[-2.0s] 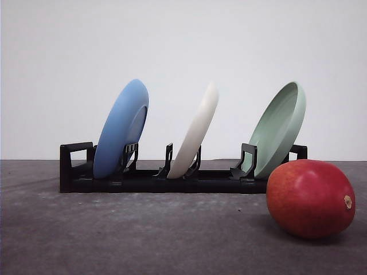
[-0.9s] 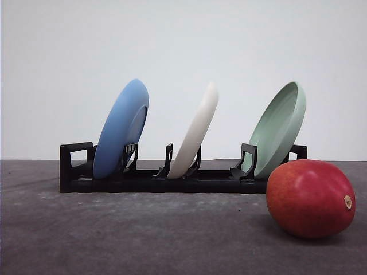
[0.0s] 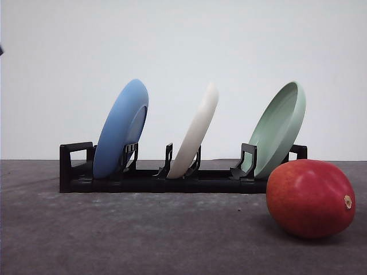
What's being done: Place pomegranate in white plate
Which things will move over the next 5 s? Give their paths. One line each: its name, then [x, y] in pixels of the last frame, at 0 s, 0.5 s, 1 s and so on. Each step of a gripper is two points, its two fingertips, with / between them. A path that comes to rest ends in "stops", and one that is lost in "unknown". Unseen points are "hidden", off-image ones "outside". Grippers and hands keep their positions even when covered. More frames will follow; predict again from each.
white plate: [194, 131] [194, 131] [194, 131] [194, 131] [194, 131] [193, 130] [192, 123] [188, 95] [178, 57] [139, 52] [115, 95]
robot's left gripper: [7, 55]/[8, 55] [28, 42]/[41, 37] [86, 19]/[98, 12] [175, 58]/[191, 54] [204, 111]/[222, 112] [218, 128]/[221, 128] [214, 122]/[215, 122] [209, 76]/[210, 76] [198, 15]/[199, 14] outside [117, 77]/[117, 78]
robot's right gripper: outside [359, 54]/outside [361, 47]/outside [363, 41]/outside stops

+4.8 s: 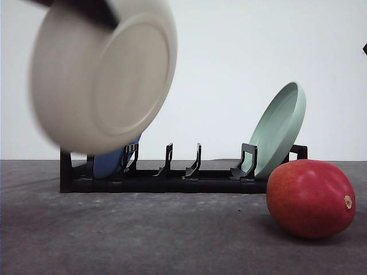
white plate: [104, 68] [127, 127] [136, 165] [145, 202] [149, 217] stops
red pomegranate: [310, 199] [310, 199] [310, 199] [310, 199] [310, 199] [310, 199] [310, 199] [310, 199] [311, 199] [317, 195] [276, 168]
robot's left gripper: [122, 31]/[122, 31] [130, 136]/[130, 137] [142, 208]/[141, 211] [149, 204]/[139, 240] [130, 131]/[142, 129] [31, 77]/[53, 73] outside/[11, 60] outside/[12, 66] stops
robot's right gripper: [364, 43]/outside [364, 43]/outside [364, 43]/outside [364, 43]/outside [364, 43]/outside [363, 42]/outside [362, 53]/outside [329, 98]/[359, 112] [271, 154]/[317, 166] [277, 208]/[321, 215] [231, 150]/[263, 160]

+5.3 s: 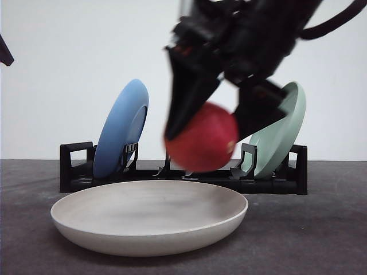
red pomegranate: [201, 137] [162, 181] [160, 190] [158, 190] [157, 189] stops
robot's left gripper: outside/[12, 66] outside/[12, 66] outside/[12, 66] outside/[12, 66] outside/[12, 66] outside/[12, 66] outside outside outside outside outside
robot's right gripper: [164, 137]/[196, 149] [124, 189]/[160, 195] [118, 196]/[166, 202] [113, 96]/[154, 115] [227, 92]/[258, 112] [305, 102]/[341, 119] [324, 109]/[325, 109] stops

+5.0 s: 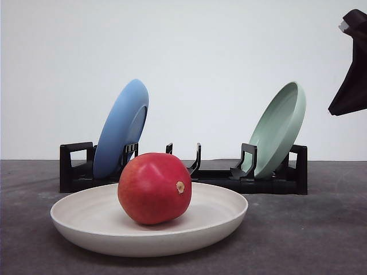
robot's right gripper: [323, 107]/[324, 107] [323, 102]/[325, 103] outside outside outside stops

